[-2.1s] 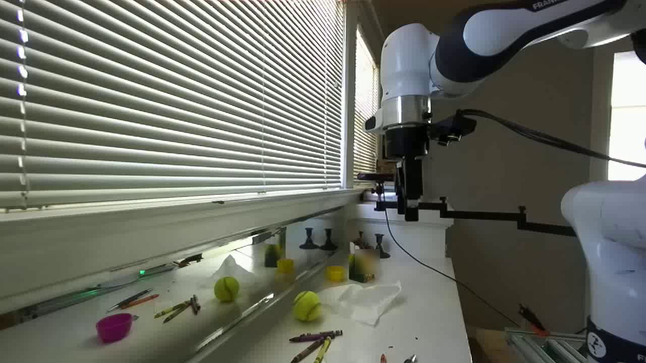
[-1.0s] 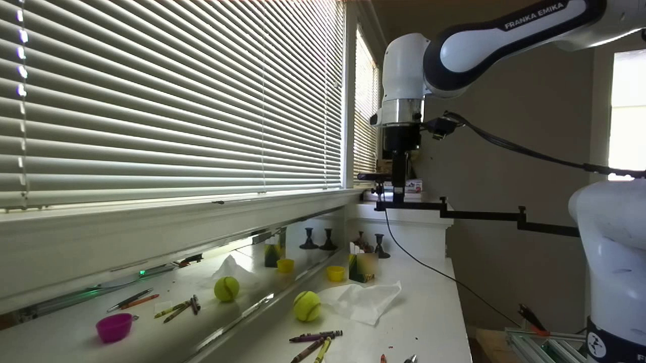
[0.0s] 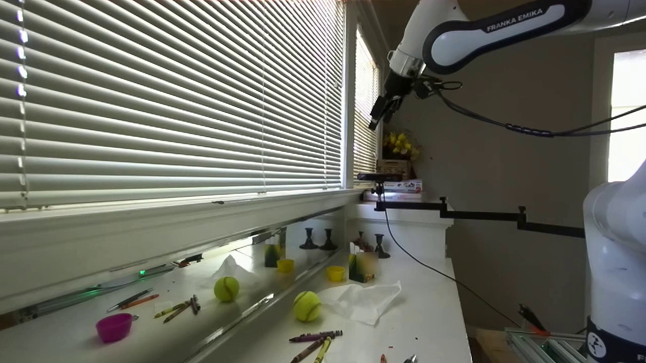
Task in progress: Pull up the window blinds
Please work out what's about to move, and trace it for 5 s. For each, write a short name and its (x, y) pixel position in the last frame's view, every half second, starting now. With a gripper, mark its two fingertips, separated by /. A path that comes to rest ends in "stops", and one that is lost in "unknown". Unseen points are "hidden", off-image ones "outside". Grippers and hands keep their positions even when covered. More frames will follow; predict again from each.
gripper: (385, 123)/(372, 130) (382, 112)/(368, 118) (378, 101)/(362, 106) (373, 94)/(357, 97) (364, 89)/(347, 89) (353, 82)/(336, 80) (352, 83)/(335, 83) (342, 85)/(326, 83) (337, 83)/(328, 82) (334, 74)/(334, 74) (336, 72)/(336, 72)

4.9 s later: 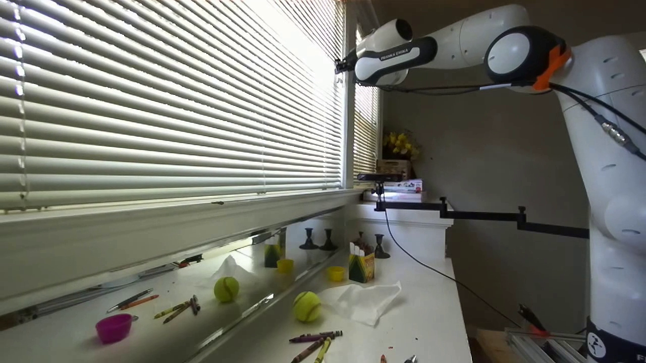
white window blinds: (171, 100) (171, 100) (174, 98) (175, 84) (201, 62) (242, 47) (275, 40) (294, 36) (301, 34) stops
thin white pull cord: (338, 71) (340, 71) (341, 71) (340, 74) (342, 83) (344, 90) (346, 96) (347, 101) (348, 105) (348, 108) (349, 111)
gripper: (336, 71)/(335, 71) (338, 77)/(338, 77) (340, 75)/(340, 75) (337, 83)/(337, 83) (342, 106)/(341, 106) (344, 127)/(344, 127) (350, 149)/(349, 149) (352, 166)/(352, 166) (353, 175)/(353, 176) (357, 178)/(357, 178) (366, 192)/(360, 195)

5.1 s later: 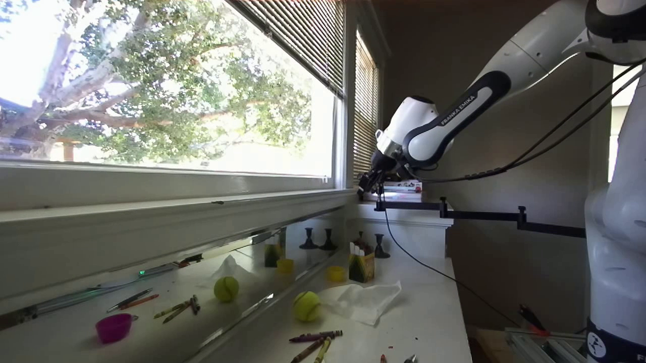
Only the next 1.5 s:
gripper: (366, 191)/(359, 195) (363, 172)/(351, 178) (363, 137)/(354, 136) (361, 107)/(356, 101)

